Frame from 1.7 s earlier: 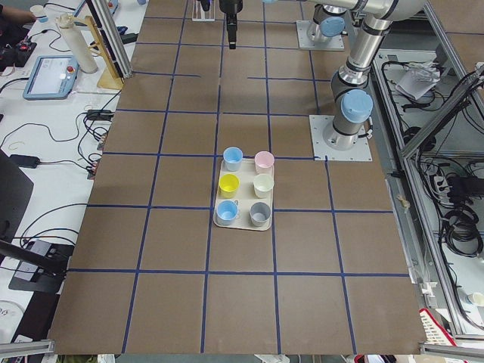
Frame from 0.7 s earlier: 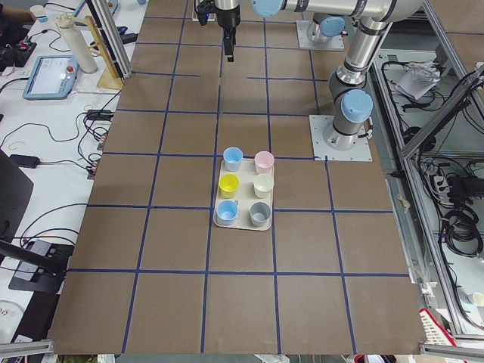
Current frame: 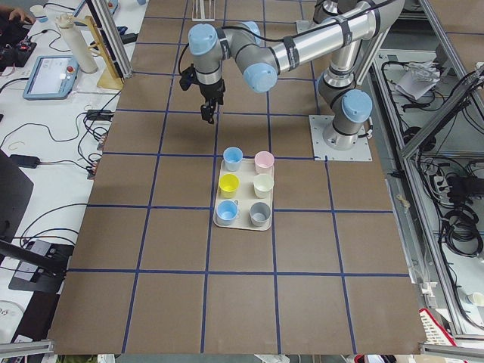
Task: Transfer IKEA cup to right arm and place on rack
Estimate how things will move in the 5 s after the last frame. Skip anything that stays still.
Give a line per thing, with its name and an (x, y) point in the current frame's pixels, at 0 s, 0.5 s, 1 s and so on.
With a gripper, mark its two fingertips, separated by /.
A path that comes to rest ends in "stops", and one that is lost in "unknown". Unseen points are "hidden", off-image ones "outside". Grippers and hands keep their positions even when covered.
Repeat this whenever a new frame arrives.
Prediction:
light blue cup: (233, 159) (233, 159) (233, 159) (233, 159) (233, 159) (233, 159) (233, 157) (233, 141) (237, 98) (242, 55) (246, 11)
robot's left gripper: (212, 125)/(220, 107) (210, 155)/(222, 139) (217, 165)/(230, 149) (219, 167)/(232, 152) (221, 168)/(232, 154) (227, 165)/(230, 160) (227, 162)/(227, 161) (226, 148)/(227, 147) (233, 114)/(234, 113) (240, 63)/(240, 63) (244, 22)/(244, 21)

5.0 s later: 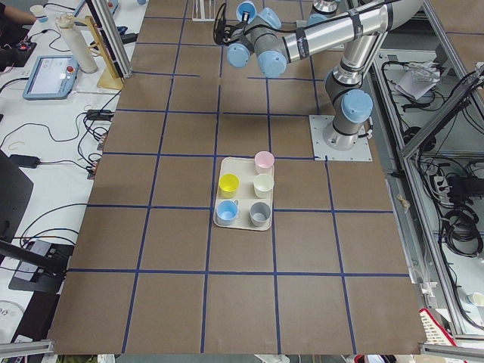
robot's left gripper: (244, 22)/(244, 21) (244, 2)/(244, 1) outside outside outside outside outside outside outside outside outside

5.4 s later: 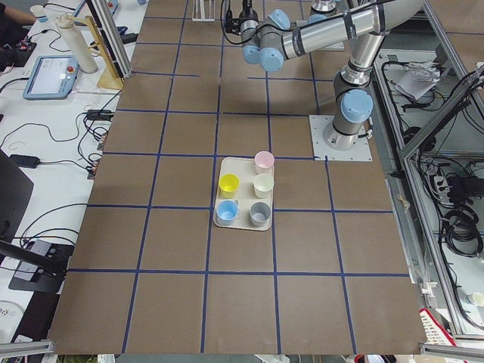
robot's left gripper: (244, 1)/outside (242, 16)/(242, 1) (240, 37)/(240, 19) (233, 57)/(232, 36) (227, 70)/(230, 52) (224, 53)/(227, 38) (223, 55)/(226, 41) (224, 57)/(226, 42) stops

